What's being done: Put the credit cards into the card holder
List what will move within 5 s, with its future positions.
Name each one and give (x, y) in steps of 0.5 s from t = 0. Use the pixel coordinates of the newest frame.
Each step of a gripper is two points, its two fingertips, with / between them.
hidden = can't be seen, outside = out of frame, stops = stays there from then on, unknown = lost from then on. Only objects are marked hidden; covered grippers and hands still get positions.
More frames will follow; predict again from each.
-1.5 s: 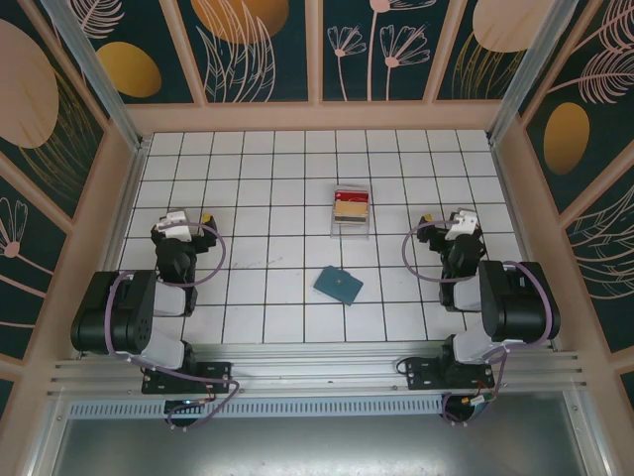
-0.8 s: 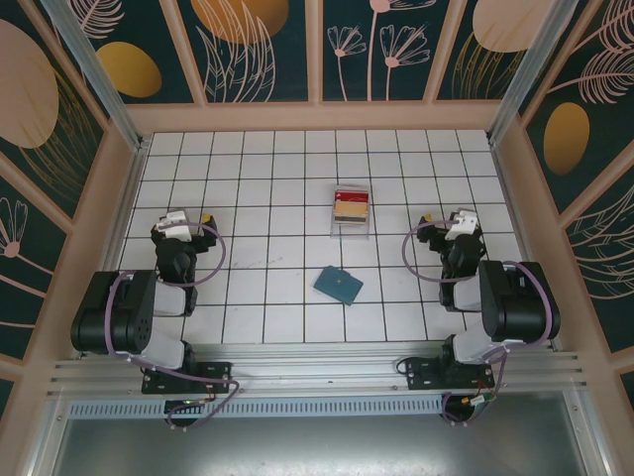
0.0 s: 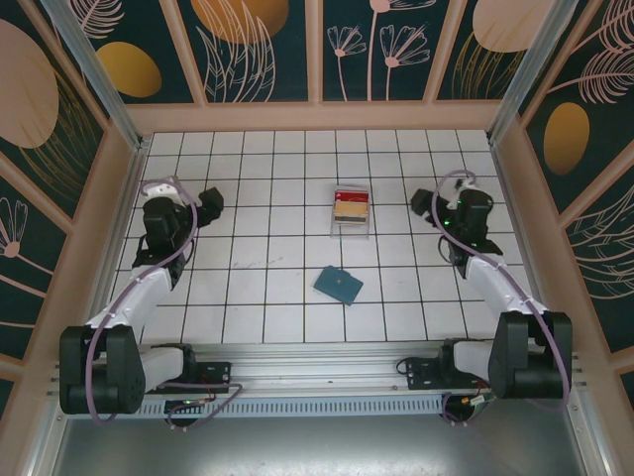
teal card holder wallet: (339, 285) (339, 285) (339, 285) (339, 285) (339, 285) (339, 285) (339, 285) (326, 272) (318, 265) stops
robot's left gripper: (184, 202)/(214, 191) (253, 255)/(276, 246) (260, 271)/(284, 262) (261, 264)/(285, 255) (260, 265)/(284, 255) (270, 260)/(292, 253) (292, 275)/(314, 271) (299, 262)/(321, 256) (281, 254)/(301, 246) (276, 256)/(296, 251) (278, 257)/(294, 253)
robot's right gripper: (419, 194)/(444, 207) (333, 284)/(358, 280) (334, 283)/(350, 280) (335, 278)/(349, 276) (338, 280)/(341, 279) (341, 258)/(341, 259) (355, 289)/(369, 291) (322, 290)/(334, 293) (328, 255)/(340, 256) (320, 254)/(332, 250) (312, 258)/(324, 252)

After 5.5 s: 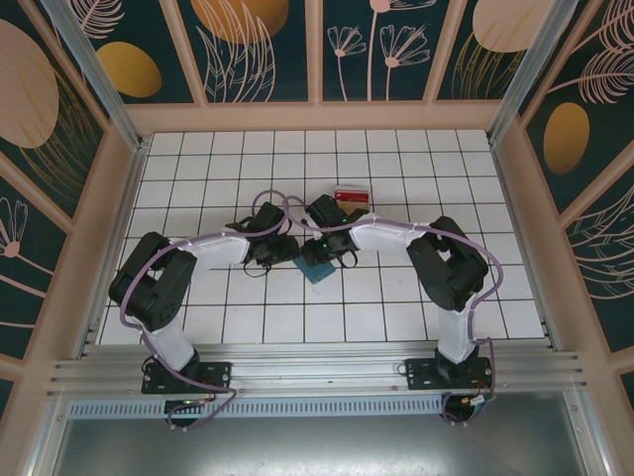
robot's left gripper: (279, 257)/(294, 253) (279, 257)/(294, 252) (279, 257)/(294, 252) (280, 256)/(296, 252) (284, 256)/(300, 251) (293, 255)/(299, 253) (294, 255)/(300, 253) (294, 255)/(301, 253) (294, 254)/(300, 253) (291, 251)/(307, 246) (292, 233)/(309, 228)
robot's right gripper: (309, 259)/(321, 253) (311, 257)/(318, 254) (309, 258)/(320, 254) (316, 259)/(328, 255) (320, 262)/(333, 257) (314, 258)/(329, 251) (314, 260)/(329, 253) (318, 258)/(327, 254) (320, 253)/(324, 252) (327, 259)/(328, 259) (327, 252)/(328, 252)

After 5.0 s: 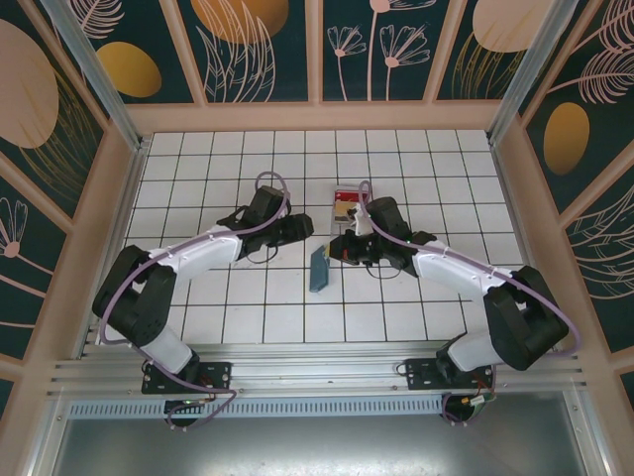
robot's left gripper: (292, 232)/(309, 227) (288, 269)/(303, 262) (296, 266)/(310, 259) (305, 261)/(310, 258) (303, 260)/(304, 260) (299, 262)/(300, 262) (298, 266)/(300, 266) (297, 263)/(300, 262) (295, 260)/(301, 258) (276, 239)/(287, 235) (271, 249)/(283, 245)
robot's right gripper: (327, 252)/(328, 252) (324, 247)/(324, 247) (322, 248)/(322, 248) (322, 249)/(322, 249) (330, 252)/(330, 252) (348, 263)/(350, 264) (363, 257)/(374, 263) (371, 235)/(382, 240) (323, 260)/(331, 262) (318, 267)/(325, 268) (316, 265)/(322, 265)

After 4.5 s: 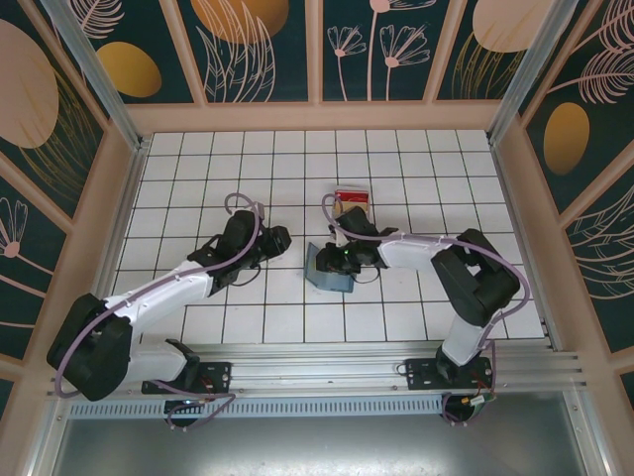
teal card holder wallet: (329, 269) (329, 268) (330, 266) (330, 265) (331, 264) (332, 264) (333, 264) (332, 264) (330, 259) (332, 255) (335, 251)
robot's left gripper: (276, 239)/(287, 235) (271, 249)/(283, 245) (269, 247)/(282, 243) (277, 243)/(290, 238) (293, 265)/(305, 262) (296, 264)/(309, 261) (303, 266)/(315, 263) (310, 264)/(311, 263) (308, 256)/(309, 256) (313, 250)/(314, 250) (312, 250)/(313, 250)
robot's right gripper: (318, 267)/(325, 268) (316, 265)/(322, 265) (314, 253)/(321, 253) (314, 252)/(321, 252) (310, 253)/(317, 254) (308, 250)/(315, 251) (309, 250)/(315, 252) (310, 251)/(316, 253) (361, 187)/(383, 192) (350, 175)/(370, 180) (346, 187)/(363, 191)

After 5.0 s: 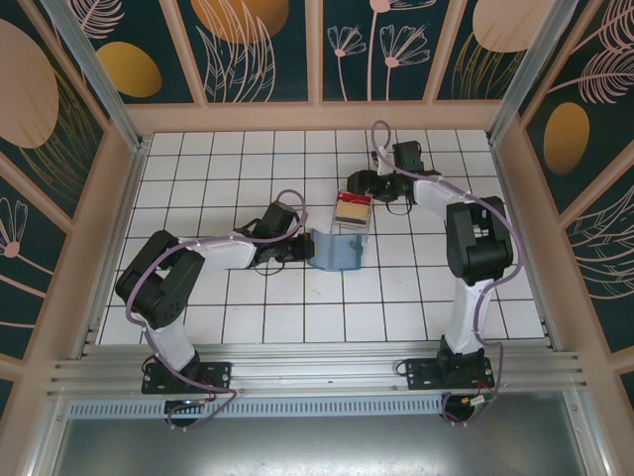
teal card holder wallet: (335, 251) (329, 248) (324, 245) stops
robot's right gripper: (346, 187)/(363, 191) (351, 204)/(370, 207) (353, 201)/(375, 201) (353, 207)/(375, 206) (355, 204)/(377, 203) (357, 203)/(375, 202) (359, 198)/(375, 198) (356, 203)/(375, 202) (358, 203)/(377, 201) (362, 200)/(379, 198) (365, 198)/(376, 198)

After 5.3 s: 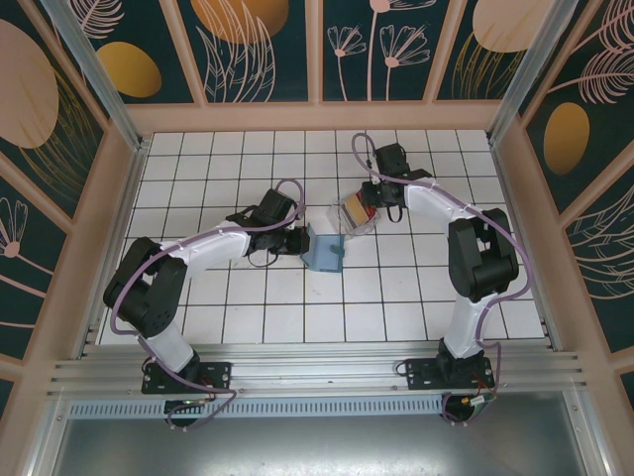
robot's right gripper: (367, 198)/(375, 197) (368, 195)/(374, 195) (370, 194)/(379, 194) (365, 195)/(384, 193) (366, 200)/(385, 199) (368, 198)/(388, 196) (370, 195)/(387, 194) (372, 191)/(384, 190) (372, 190)/(381, 189) (372, 186)/(385, 187) (381, 187)/(393, 192)

